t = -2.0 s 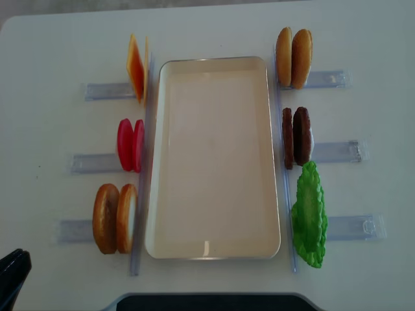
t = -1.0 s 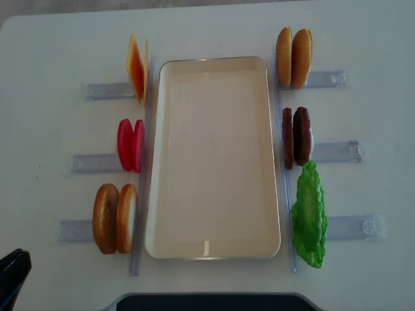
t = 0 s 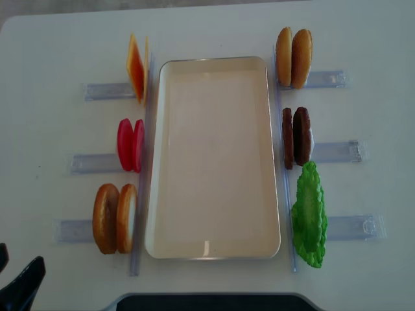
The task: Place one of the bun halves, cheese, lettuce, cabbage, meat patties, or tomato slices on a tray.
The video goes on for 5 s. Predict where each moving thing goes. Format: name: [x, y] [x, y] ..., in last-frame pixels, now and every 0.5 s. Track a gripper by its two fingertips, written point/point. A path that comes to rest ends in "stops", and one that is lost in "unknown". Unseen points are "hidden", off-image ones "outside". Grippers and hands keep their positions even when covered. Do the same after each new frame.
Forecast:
robot's left gripper: outside/[27, 263] outside/[30, 261] outside/[14, 241] outside/[11, 198] outside/[30, 184] outside/[44, 181] outside/[53, 179] [13, 193]/[64, 178] [46, 207]/[100, 200] [84, 231]/[138, 224] [102, 221]/[153, 212]

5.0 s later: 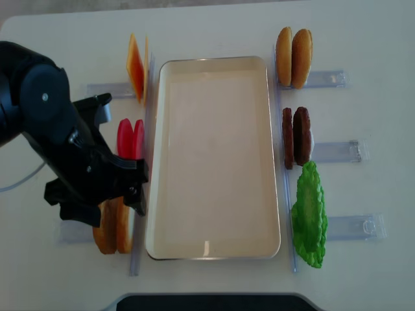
bun half with white cut face: [126, 218] [126, 218] [126, 218] [127, 219] [128, 219] [128, 220] [124, 221] [124, 207] [138, 192] [153, 178] [170, 166]
robot's left gripper: [103, 220]/[154, 210] [114, 211]/[164, 204] [117, 214]/[166, 208] [118, 213]/[167, 209] [128, 215]/[160, 213] [127, 223]/[149, 221] [122, 225]/[133, 225] [119, 211]/[130, 210] [106, 187]/[117, 185] [144, 185]/[153, 186] [175, 178]/[181, 177]

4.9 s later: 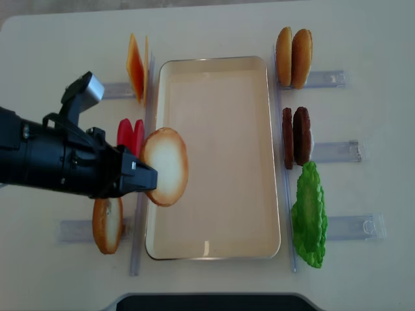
bun half with white cut face: [164, 167] [189, 163] [205, 168] [208, 172] [209, 174] [213, 175] [220, 180] [220, 180] [220, 179] [219, 180] [218, 182]
robot's left gripper: [165, 181]/[172, 180] [200, 180]/[205, 178] [220, 182]/[226, 180] [222, 183]/[228, 180] [224, 185]/[230, 182] [230, 187]/[237, 184] [239, 190]/[245, 187] [239, 191]/[244, 188] [238, 189]/[244, 187] [236, 192]/[242, 189] [235, 191]/[241, 189]

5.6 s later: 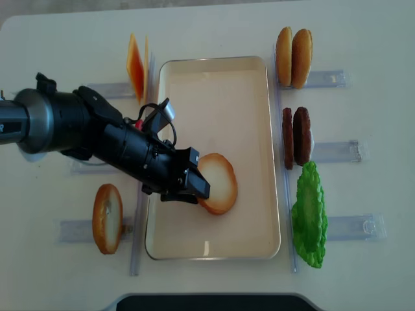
bun half with white cut face: [216, 184] [214, 188] [211, 191] stops
robot's left gripper: [224, 200]/[237, 196] [214, 208]/[236, 200] [209, 212]/[234, 204] [213, 204]/[239, 198] [207, 129]/[236, 126] [156, 87]/[196, 90] [71, 76]/[114, 77] [14, 75]/[58, 75] [14, 71]/[58, 73] outside/[18, 32] outside/[1, 105]

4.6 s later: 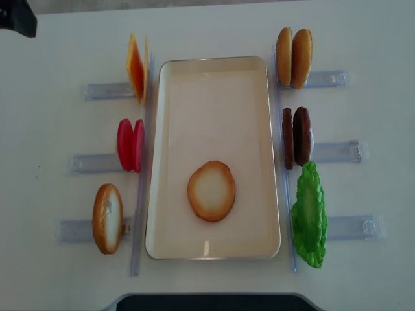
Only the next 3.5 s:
robot's left gripper: outside/[14, 34] outside/[1, 114] outside outside/[10, 229] outside/[0, 253] outside/[10, 258] stops

